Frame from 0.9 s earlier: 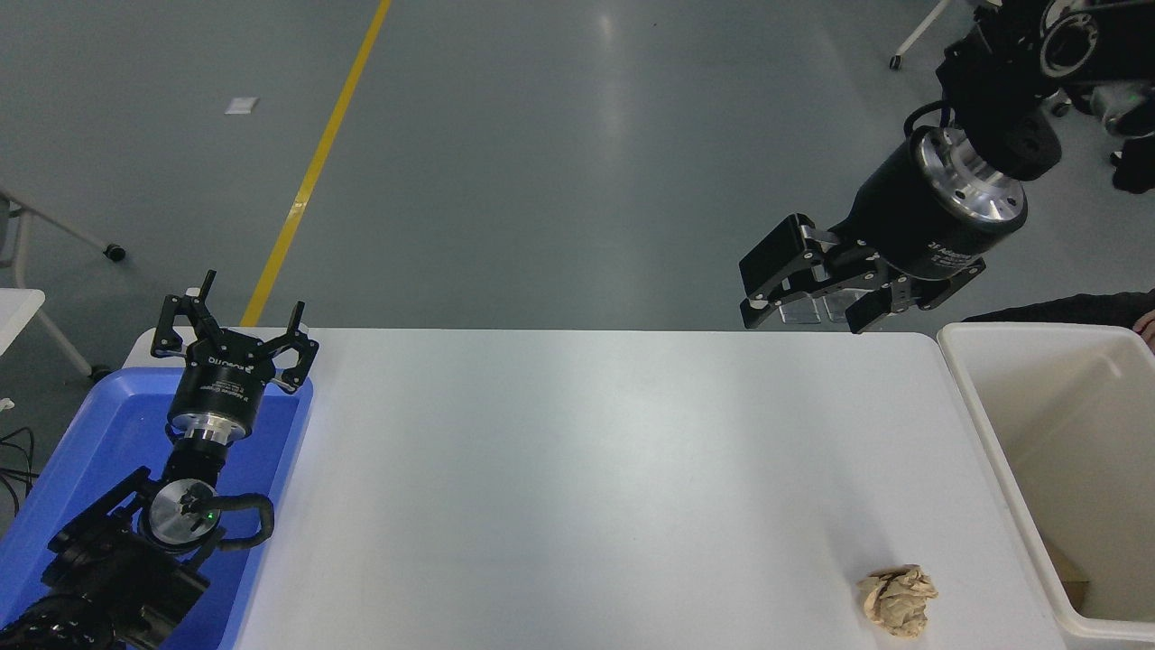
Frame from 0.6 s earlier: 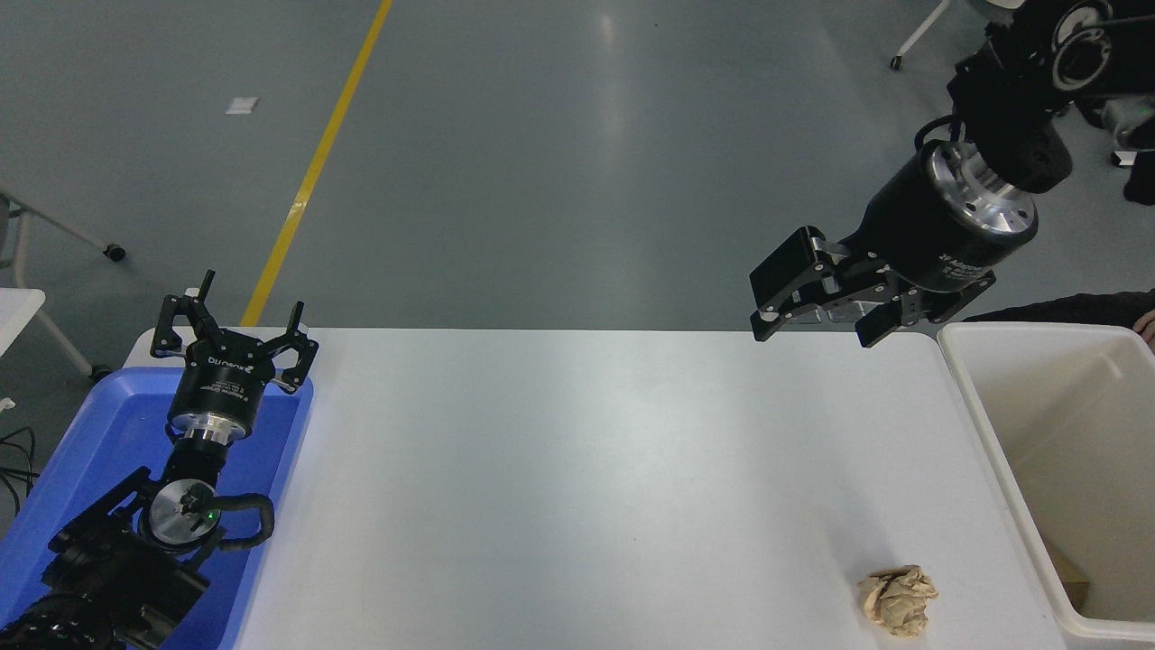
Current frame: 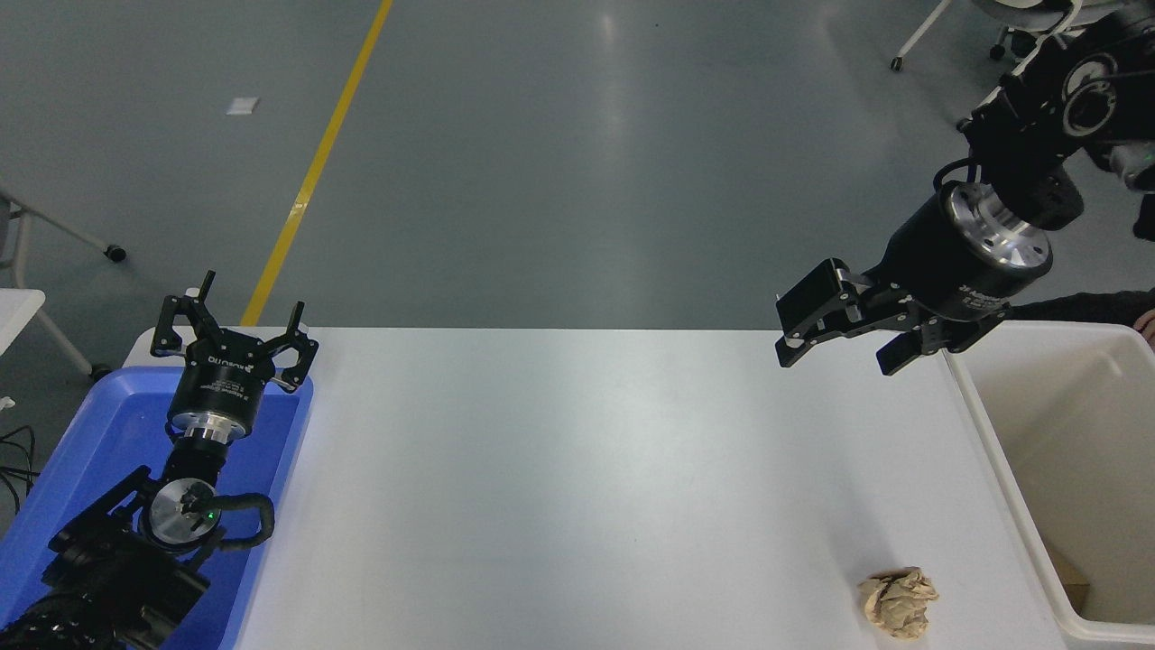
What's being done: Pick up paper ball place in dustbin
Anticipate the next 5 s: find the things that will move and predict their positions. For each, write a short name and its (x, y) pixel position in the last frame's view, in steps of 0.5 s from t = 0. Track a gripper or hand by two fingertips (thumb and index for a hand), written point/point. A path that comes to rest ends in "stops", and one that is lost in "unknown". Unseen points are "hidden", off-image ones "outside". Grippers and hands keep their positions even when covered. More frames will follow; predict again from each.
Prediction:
crumpled brown paper ball: (897, 599) (897, 599) (897, 599) (896, 597) (892, 583) (926, 524) (987, 406) (1031, 317) (1102, 311) hidden (1119, 469)
robot's right gripper: (793, 361)/(886, 370) (914, 479)/(1002, 491) (904, 557)/(982, 575) (875, 585)/(946, 603) (888, 608)/(888, 608) (921, 547)/(921, 547) (993, 422)/(993, 422) (1017, 319)/(1017, 319) (1129, 319)/(1129, 319) outside (1123, 470)/(1123, 470)

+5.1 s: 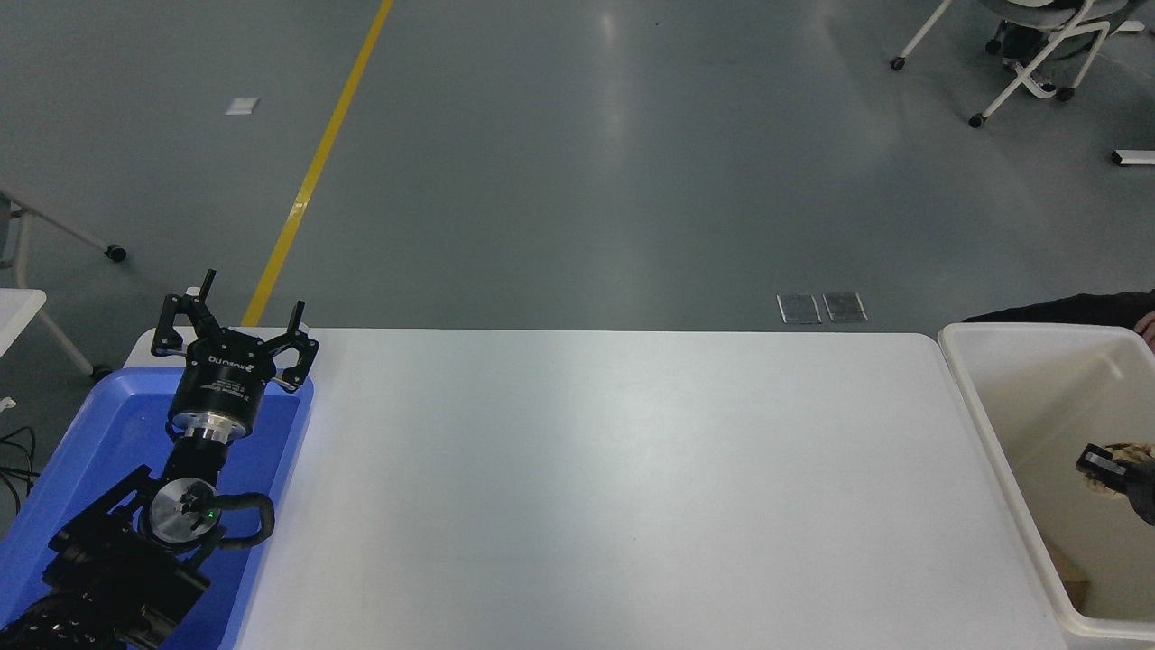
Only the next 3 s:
crumpled brown paper ball: (1119, 469) (1072, 498) hidden hidden hidden hidden hidden
silver foil wrapper: hidden hidden hidden hidden hidden (1054, 383) (1065, 287)
human hand on the left: outside outside outside outside (1119, 299)/(1076, 311) (1079, 296)/(1015, 309) (1034, 253)/(1020, 285)
human hand on the right: outside outside outside outside (1049, 510)/(1051, 541) (1106, 440)/(1067, 473) (1123, 374)/(1063, 417)
robot's right gripper: (1107, 479)/(1107, 479) (1057, 467)/(1131, 511) (1049, 428)/(1124, 466) (954, 334)/(1036, 343) (741, 370)/(836, 369) (683, 396)/(785, 396) (725, 383)/(822, 387)

